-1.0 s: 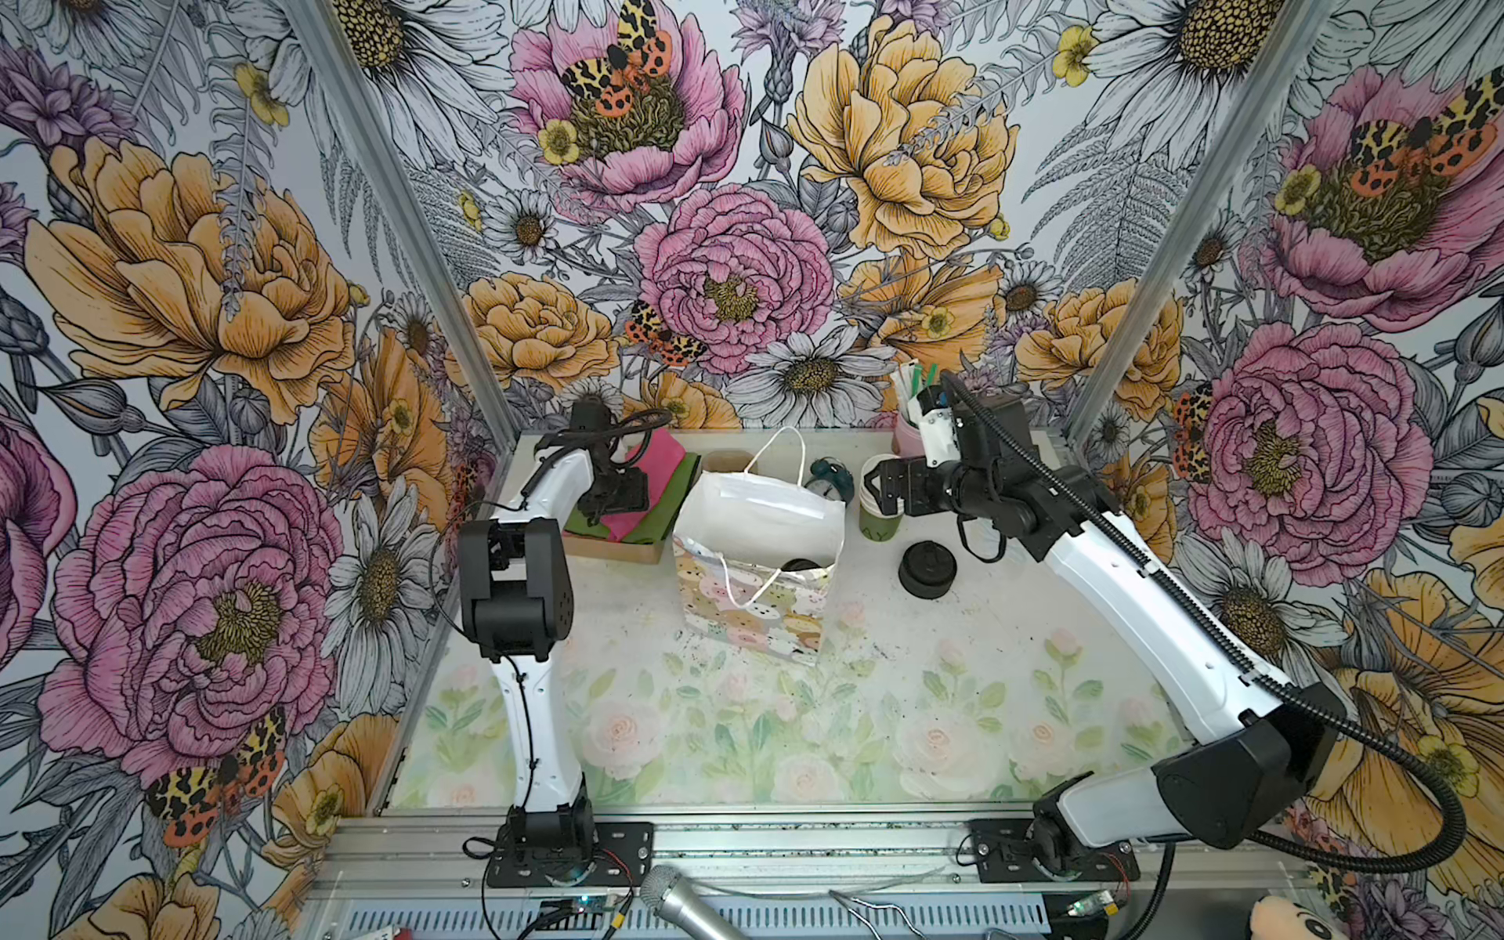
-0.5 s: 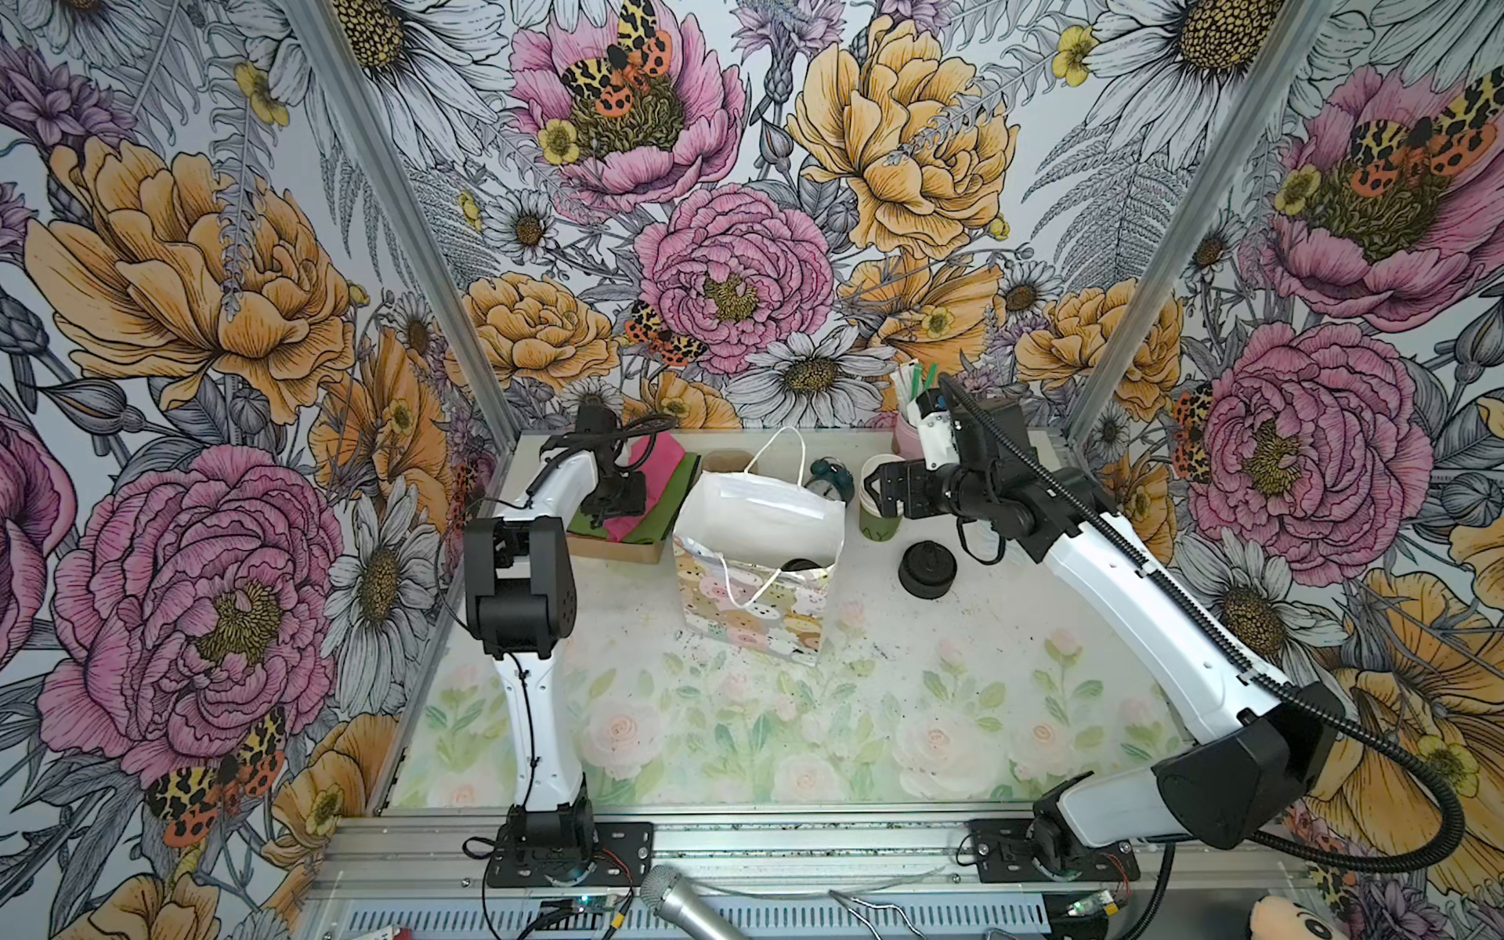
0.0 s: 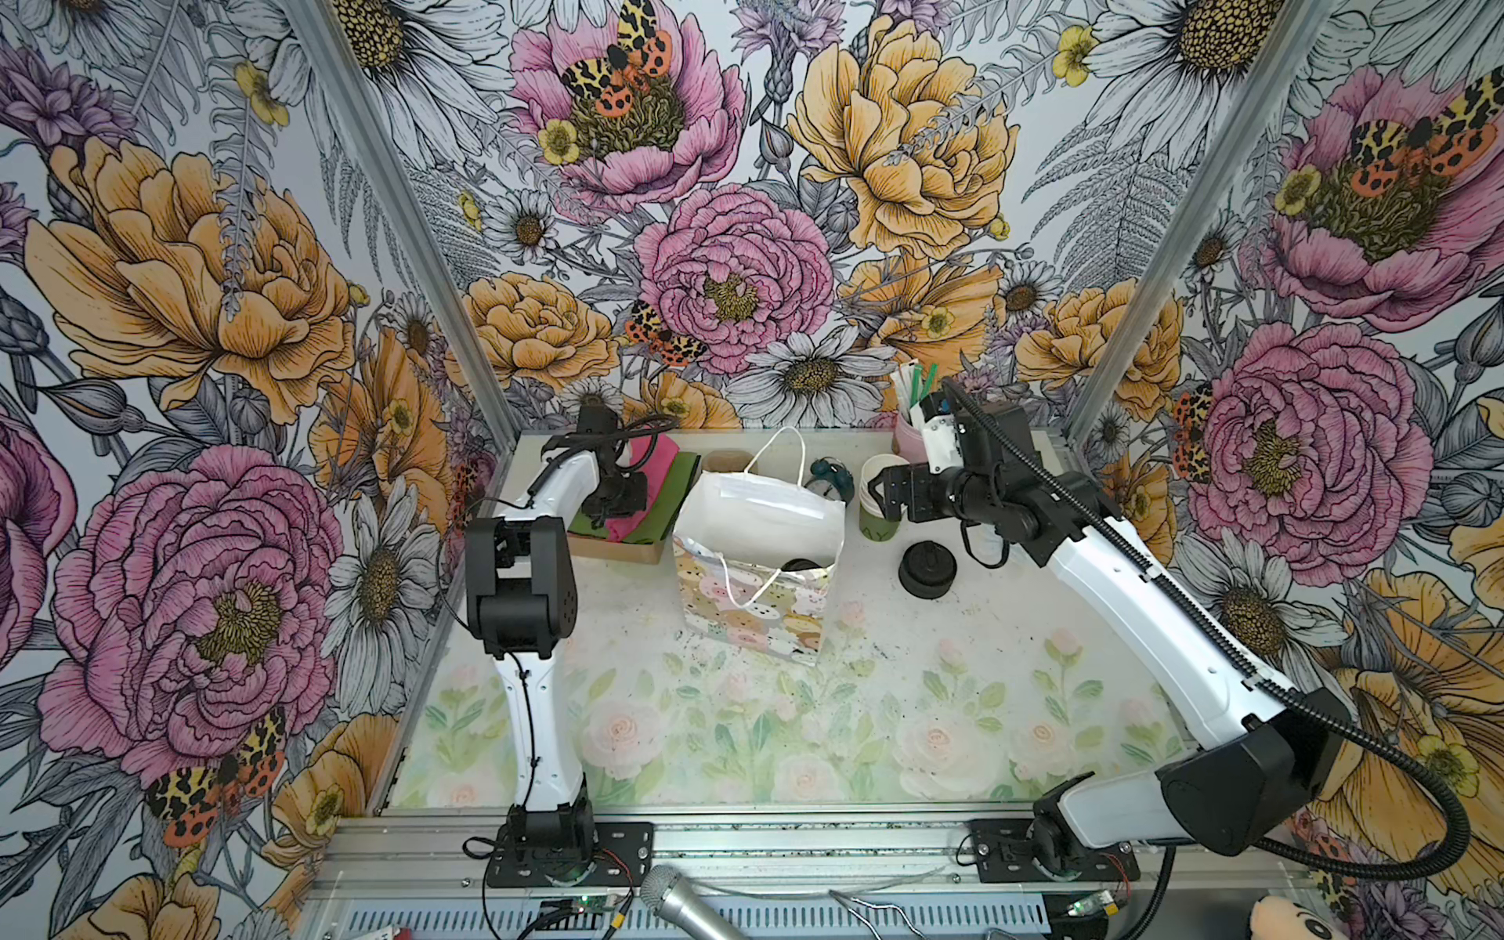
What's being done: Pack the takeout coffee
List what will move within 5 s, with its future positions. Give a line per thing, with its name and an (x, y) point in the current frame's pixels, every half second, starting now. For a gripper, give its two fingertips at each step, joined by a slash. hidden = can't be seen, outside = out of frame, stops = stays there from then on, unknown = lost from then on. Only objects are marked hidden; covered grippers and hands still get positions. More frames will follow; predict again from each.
pink napkin: (642, 484) (625, 411) (674, 383) (701, 411) (726, 437) (733, 444) (747, 450) (759, 460) (760, 482) (761, 503) (762, 515)
robot's left gripper: (633, 510)/(634, 510) (618, 414)/(619, 414) (665, 384)/(666, 384) (726, 404)/(727, 405) (751, 422)/(751, 422) (757, 427)/(757, 428) (750, 449)/(751, 450) (753, 473)/(753, 474) (748, 487)/(749, 489) (749, 486)/(749, 488) (738, 462)/(745, 492)
robot's right gripper: (871, 487)/(926, 479) (863, 467)/(917, 453) (784, 432)/(833, 396) (742, 425)/(782, 382) (737, 445)/(761, 398) (751, 447)/(760, 428) (799, 467)/(835, 398) (774, 472)/(800, 402) (767, 477)/(784, 417) (762, 491)/(770, 457) (762, 489)/(762, 489)

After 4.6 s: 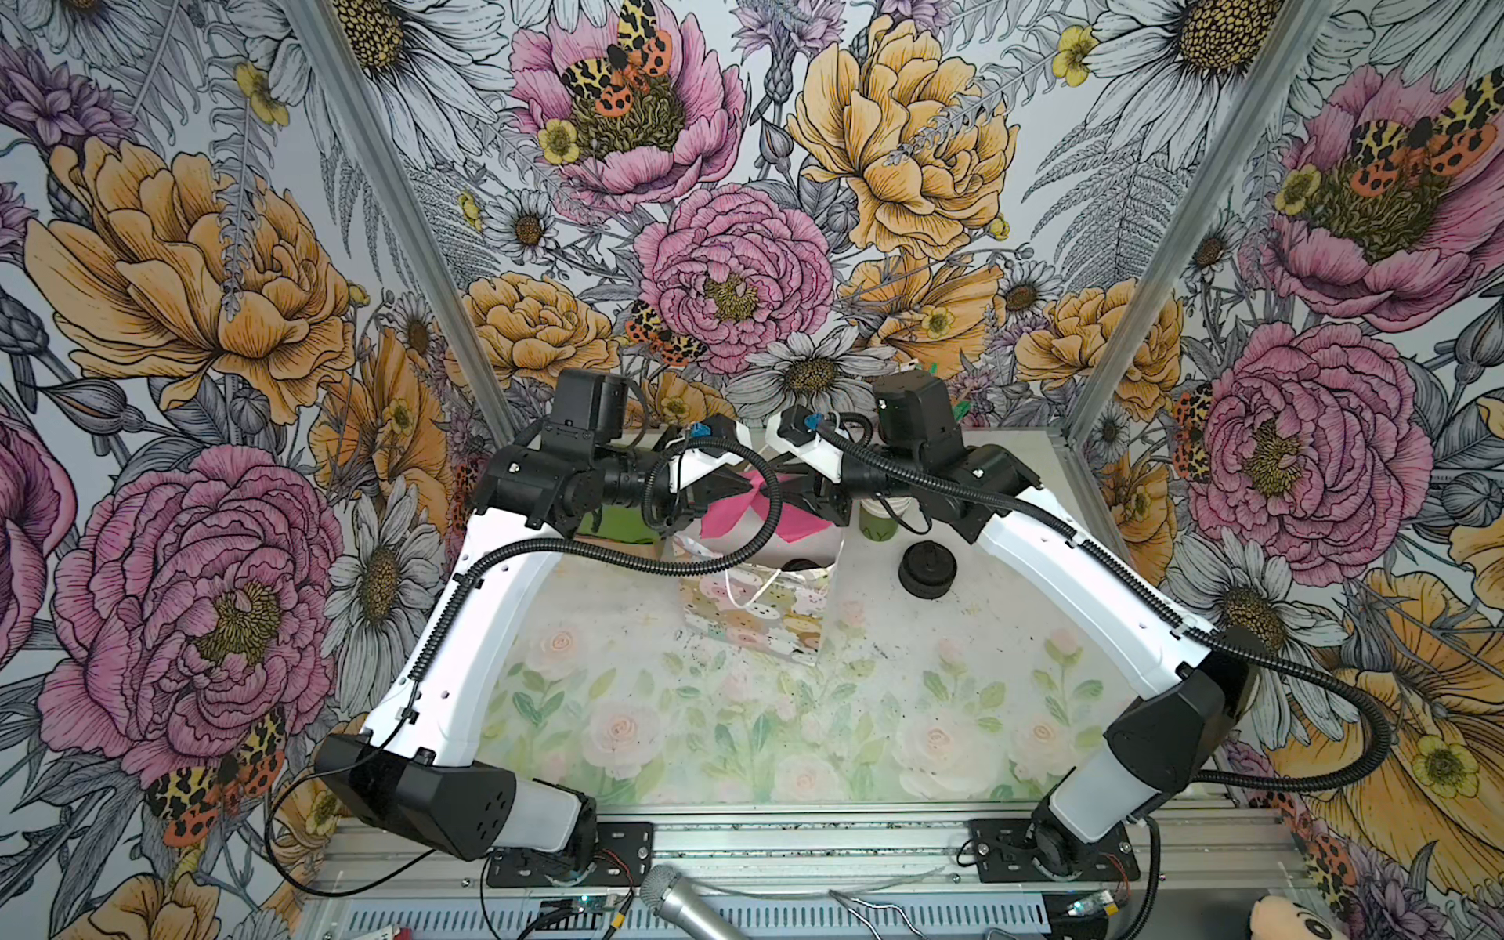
pink napkin: (761, 508) (763, 517) (764, 525) (764, 529) (761, 537) stops
robot's left gripper: (749, 486)/(749, 487) (727, 441)/(744, 491) (674, 400)/(722, 457) (665, 391)/(717, 446) (664, 394)/(716, 448) (660, 397)/(713, 448) (635, 398)/(695, 437) (573, 415)/(641, 429) (514, 502)/(575, 484) (526, 544)/(583, 521) (534, 563)/(594, 543)
robot's right gripper: (763, 491)/(768, 468) (762, 493)/(762, 492) (766, 502)/(766, 501) (761, 513)/(761, 512) (756, 526)/(758, 522) (745, 542)/(758, 517) (739, 512)/(763, 466) (804, 439)/(854, 386) (978, 449)/(1047, 453) (993, 536)/(1053, 548) (984, 546)/(1044, 553)

